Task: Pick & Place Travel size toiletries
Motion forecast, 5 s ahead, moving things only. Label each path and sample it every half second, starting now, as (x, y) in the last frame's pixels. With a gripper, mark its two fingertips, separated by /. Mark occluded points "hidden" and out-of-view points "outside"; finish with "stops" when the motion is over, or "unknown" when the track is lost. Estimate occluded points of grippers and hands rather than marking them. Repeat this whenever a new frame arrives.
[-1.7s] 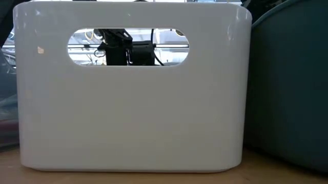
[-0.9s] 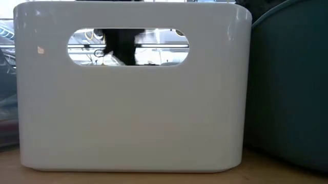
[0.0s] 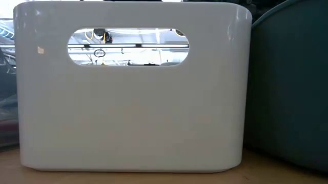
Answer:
left gripper: (167, 15)/(169, 12) (165, 23)/(169, 19) (163, 31)/(168, 26) (160, 39)/(166, 34) (154, 48)/(160, 45) (147, 57)/(155, 56) (149, 86)/(158, 85) (145, 114)/(154, 113) (148, 116)/(153, 115) (150, 91)/(155, 90) (152, 66)/(156, 65)
right gripper: (192, 20)/(195, 14) (202, 21)/(205, 16) (212, 22)/(215, 18) (220, 23)/(223, 19) outside outside outside outside outside outside (251, 38)/(254, 31)

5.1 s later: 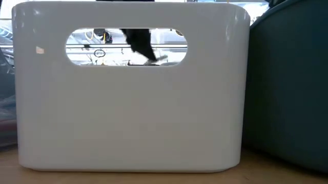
small silvery toiletry packet: (156, 60) (177, 35) (177, 37) (177, 38) hidden hidden hidden hidden hidden hidden hidden
left gripper: (153, 61)/(156, 60) (176, 31)/(179, 29) (178, 33)/(180, 31) (178, 34)/(181, 32) (179, 35)/(182, 33) (180, 36)/(183, 33) (179, 36)/(183, 33) (179, 39)/(182, 34) (178, 41)/(182, 35) (178, 42)/(182, 35) (177, 44)/(182, 35)
right gripper: (251, 38)/(254, 31) (210, 36)/(212, 28) (197, 37)/(199, 29) (190, 37)/(192, 31) (194, 36)/(196, 32) (203, 34)/(205, 30) (242, 35)/(244, 32) outside outside (233, 43)/(236, 36) (236, 63)/(242, 59)

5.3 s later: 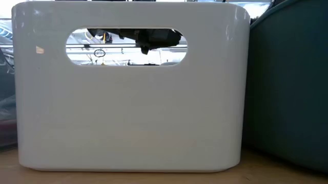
left gripper: (177, 45)/(182, 35) (177, 45)/(182, 36) (176, 47)/(181, 38) (176, 49)/(180, 41) (176, 48)/(180, 40) (177, 47)/(181, 39) (175, 48)/(180, 41) (154, 39)/(159, 32) (151, 39)/(156, 33) stops
right gripper: (238, 77)/(246, 74) (242, 79)/(248, 76) (235, 64)/(239, 61) (226, 37)/(230, 34) outside outside (261, 33)/(265, 27) (235, 49)/(241, 43) (237, 82)/(245, 79) (238, 98)/(244, 96) (239, 99)/(244, 97)

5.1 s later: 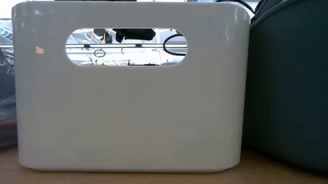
left gripper: (151, 40)/(156, 33) (151, 41)/(156, 34) (151, 41)/(155, 34) (151, 42)/(155, 35) (149, 51)/(154, 44) (144, 88)/(153, 84) (144, 112)/(153, 111) (148, 115)/(152, 113) (156, 71)/(160, 68) (197, 18)/(200, 15) (220, 27)/(222, 23)
right gripper: (239, 99)/(244, 97) (246, 45)/(249, 43) outside outside outside outside (255, 7)/(258, 4) (256, 7)/(258, 4) (250, 6)/(252, 3) (231, 23)/(234, 16) (231, 28)/(234, 21)

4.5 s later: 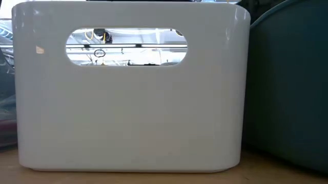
left gripper: (197, 18)/(200, 15) (220, 27)/(222, 23) (233, 32)/(236, 28) (233, 34)/(237, 26) (202, 19)/(207, 12) (162, 57)/(169, 52) (150, 85)/(160, 82) (143, 104)/(154, 102) (137, 115)/(145, 114) (139, 110)/(145, 108) (181, 58)/(185, 55)
right gripper: (231, 23)/(234, 16) (231, 28)/(234, 21) (231, 31)/(234, 25) (231, 31)/(234, 27) (235, 29)/(238, 25) outside outside outside outside outside outside

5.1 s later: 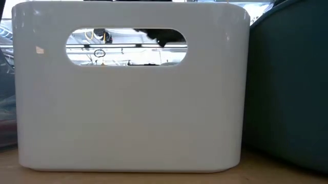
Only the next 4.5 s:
white plastic bin: (131, 86) (131, 86) (131, 86) (131, 86) (131, 86) (131, 86) (131, 86) (120, 86) (113, 86) (108, 87)
dark teal tub: (291, 84) (291, 84) (291, 84) (291, 84) (291, 84) (291, 84) (291, 84) (285, 86) (281, 87) (278, 88)
left gripper: (192, 45)/(195, 42) (231, 42)/(234, 39) (231, 43)/(234, 38) (218, 57)/(223, 49) (174, 56)/(183, 50) (168, 73)/(177, 68) (167, 76)/(176, 72) stops
right gripper: outside (246, 41)/(249, 33) (233, 41)/(236, 36) (233, 41)/(236, 37) (236, 31)/(239, 27) outside outside outside outside outside

